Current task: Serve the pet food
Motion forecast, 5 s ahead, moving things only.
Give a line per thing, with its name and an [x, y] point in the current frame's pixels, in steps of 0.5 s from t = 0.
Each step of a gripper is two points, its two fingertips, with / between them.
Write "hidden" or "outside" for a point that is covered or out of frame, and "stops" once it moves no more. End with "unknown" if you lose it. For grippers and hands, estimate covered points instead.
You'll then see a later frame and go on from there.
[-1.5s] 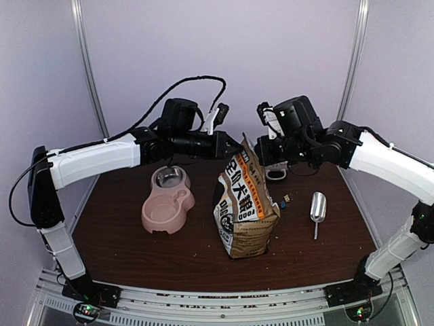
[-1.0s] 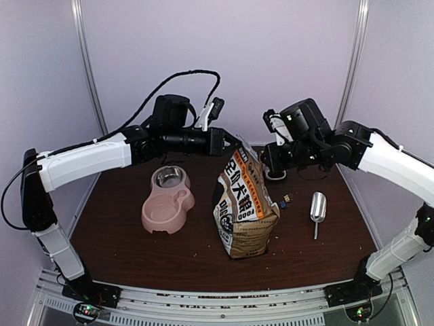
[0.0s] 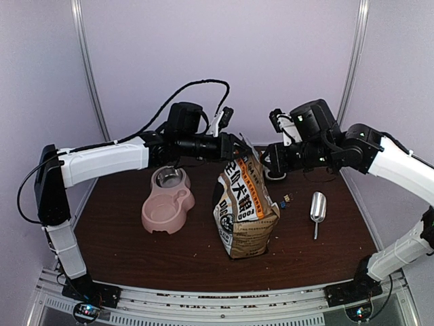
robot's right gripper: [261, 160]/[272, 158] [256, 151]/[262, 150] [255, 153]/[259, 152] [255, 153]/[259, 153] [255, 152]/[261, 151] [257, 153]/[261, 152] [255, 153]/[259, 153] [257, 153]/[257, 153] [256, 154]/[256, 154] [262, 157]/[262, 157] [263, 158]/[269, 156]

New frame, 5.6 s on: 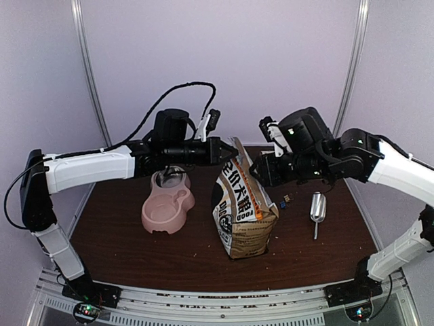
robot's left gripper: [237, 153]/[237, 153] [237, 152]/[237, 152] [238, 152]/[238, 152] [238, 151]/[238, 151] [239, 152]/[239, 152] [239, 152]/[239, 152] [242, 143]/[247, 142] [248, 148]/[255, 146] [247, 150]/[252, 148] [248, 151]/[255, 149] [253, 150]/[253, 150]
robot's right gripper: [251, 170]/[266, 167] [240, 152]/[250, 151] [241, 157]/[248, 155] [241, 156]/[246, 154] [245, 155]/[245, 155] [260, 150]/[260, 150] [267, 153]/[267, 153] [255, 150]/[255, 150] stops

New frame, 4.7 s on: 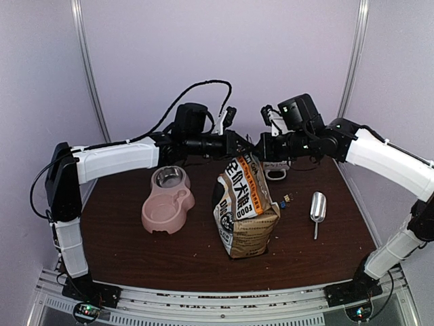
robot's left gripper: [252, 149]/[253, 149] [252, 150]/[252, 150] [250, 153]/[250, 153] [249, 154]/[249, 154] [244, 150]/[244, 150] [242, 148]/[242, 148] [239, 148]/[239, 148] [230, 148]/[230, 148] [222, 147]/[222, 147] [219, 145]/[232, 144] [237, 160]/[249, 158]
robot's right gripper: [254, 152]/[254, 152] [258, 153]/[258, 153] [257, 155]/[257, 155] [270, 156]/[270, 156] [265, 147]/[272, 146] [255, 147]/[272, 145] [254, 157]/[272, 152] [264, 164]/[283, 159] [268, 165]/[287, 160] [262, 146]/[282, 143] [257, 155]/[272, 152]

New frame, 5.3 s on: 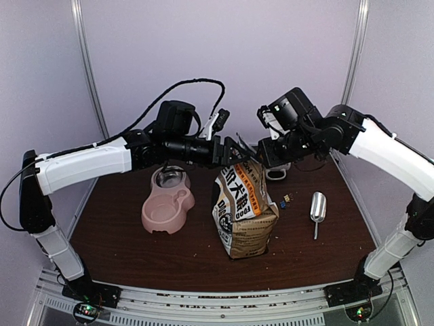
robot's left gripper: [237, 159]/[249, 157] [238, 162]/[250, 160] [237, 161]/[249, 157] [240, 159]/[246, 157] [236, 158]/[236, 158] [217, 152]/[217, 152] [216, 152]/[216, 152] [217, 152]/[217, 152] [218, 150]/[218, 150] [215, 148]/[227, 148] [227, 156]/[244, 154]
robot's right gripper: [258, 157]/[270, 154] [261, 160]/[261, 160] [248, 161]/[248, 161] [248, 161]/[248, 161] [259, 157]/[259, 157] [273, 153]/[273, 153] [267, 152]/[278, 150] [251, 144]/[268, 137] [256, 146]/[256, 146] [257, 145]/[273, 140] [267, 153]/[288, 150]

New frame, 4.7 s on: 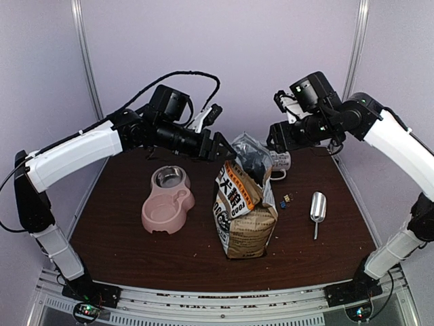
metal scoop: [318, 212] [318, 212] [318, 212] [318, 212] [318, 212] [318, 212] [318, 211] [318, 209] [318, 206] [307, 183] [292, 152]
robot's left gripper: [222, 157]/[236, 156] [226, 160]/[246, 157] [232, 168]/[241, 166] [230, 164]/[230, 164] [211, 158]/[228, 157] [139, 149]/[162, 151] [98, 166]/[118, 168] [85, 158]/[106, 162] [85, 157]/[106, 160] [105, 157]/[121, 157] [170, 143]/[188, 146]
robot's right gripper: [268, 143]/[288, 139] [261, 158]/[283, 154] [267, 163]/[284, 160] [278, 162]/[278, 162] [275, 155]/[292, 153] [312, 178]/[333, 181] [319, 204]/[334, 209] [321, 209]/[329, 211] [323, 208]/[323, 208] [328, 193]/[328, 193] [313, 150]/[313, 150]

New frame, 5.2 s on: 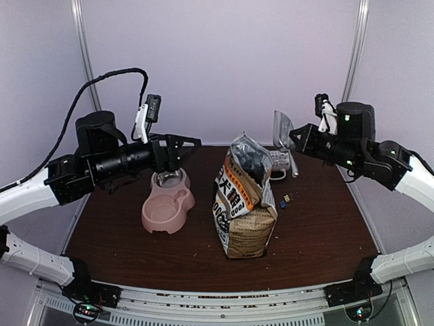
metal scoop: [285, 137] [258, 121] [241, 107] [238, 104] [239, 109] [220, 113] [196, 127] [197, 173] [200, 195] [202, 200] [203, 204]
robot's left gripper: [182, 140]/[199, 141] [212, 133]/[226, 128] [235, 138]/[247, 133] [247, 136]/[252, 133] [245, 144]/[248, 143] [226, 140]/[229, 139] [191, 167]/[193, 167] [175, 210]/[175, 213] [172, 227]/[172, 230] [174, 232]/[174, 234] [175, 233]/[174, 235]
robot's right gripper: [291, 134]/[291, 134] [254, 108]/[254, 108] [247, 99]/[247, 99] [248, 98]/[248, 98] [247, 104]/[247, 104] [241, 118]/[266, 115] [244, 140]/[266, 128] [239, 162]/[250, 149] [238, 186]/[244, 178] [224, 189]/[229, 182] [223, 188]/[223, 187]

